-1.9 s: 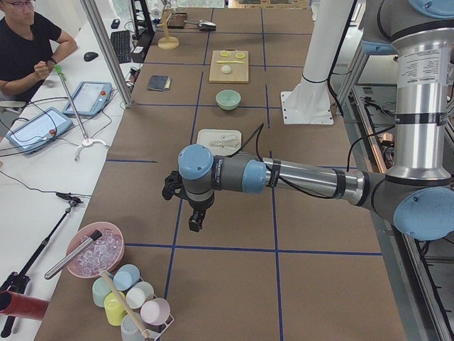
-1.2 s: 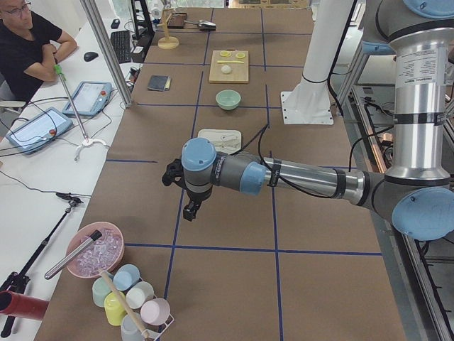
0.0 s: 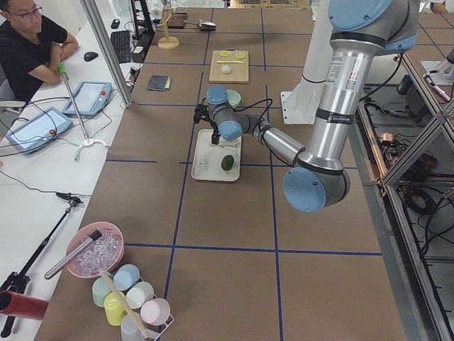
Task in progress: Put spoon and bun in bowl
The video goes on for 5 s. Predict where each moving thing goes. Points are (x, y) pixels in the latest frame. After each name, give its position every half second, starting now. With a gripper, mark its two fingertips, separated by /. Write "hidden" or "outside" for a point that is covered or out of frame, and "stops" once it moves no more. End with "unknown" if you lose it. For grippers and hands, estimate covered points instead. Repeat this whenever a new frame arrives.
white spoon: (223, 144) (223, 144) (223, 144) (222, 142) (222, 139) (217, 114) (216, 103) (218, 101) (219, 99) hidden hidden
robot's left gripper: (217, 143)/(222, 127) (213, 148)/(216, 134) (217, 148)/(220, 135) (219, 148)/(220, 138) (218, 141)/(219, 139) (214, 115)/(215, 113) (215, 97)/(216, 94) (218, 96)/(218, 93) (217, 105)/(220, 93) (202, 118)/(207, 106) (193, 131)/(201, 119)
robot's right gripper: (230, 6)/(226, 0) (230, 6)/(226, 1) (231, 7)/(227, 2) (231, 7)/(227, 2) (231, 7)/(227, 2) (231, 6)/(227, 2) (231, 7)/(227, 3) (231, 7)/(227, 4) (232, 11)/(228, 8) (230, 30)/(229, 26) (232, 59)/(233, 54)

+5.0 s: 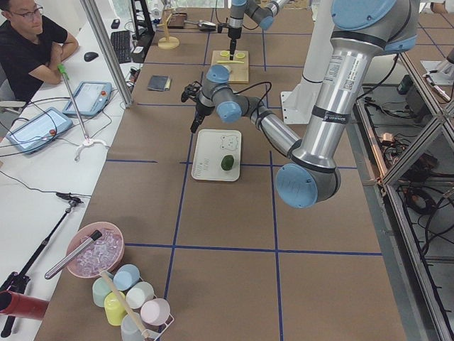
white round bun: (226, 69) (226, 69) (226, 69) (226, 69) (226, 69) hidden hidden hidden hidden (231, 101) (231, 101)
robot's left gripper: (193, 132)/(201, 119) (193, 135)/(201, 122) (193, 135)/(201, 122) (193, 135)/(201, 122) (192, 134)/(201, 122) (193, 134)/(201, 121) (193, 134)/(201, 121) (192, 134)/(201, 122) (192, 134)/(201, 122) (186, 141)/(197, 128) (170, 172)/(186, 159)
robot's right gripper: (232, 60)/(233, 54) (230, 69)/(232, 60) (228, 71)/(230, 62) (228, 71)/(229, 63) (228, 70)/(229, 66) (226, 67)/(226, 66) (226, 75)/(227, 75) (230, 91)/(230, 90) (229, 95)/(231, 92) (224, 84)/(228, 77) (221, 52)/(223, 46)

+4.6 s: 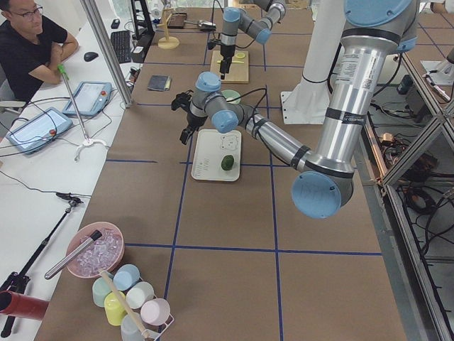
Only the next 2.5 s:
robot's left gripper: (184, 143)/(196, 131) (169, 179)/(185, 166) (171, 226)/(187, 207) (186, 238)/(197, 215) (207, 246)/(217, 221) (206, 245)/(216, 220)
robot's right gripper: (224, 80)/(228, 74) (221, 48)/(222, 42) (224, 22)/(223, 16) (227, 12)/(226, 6) stops

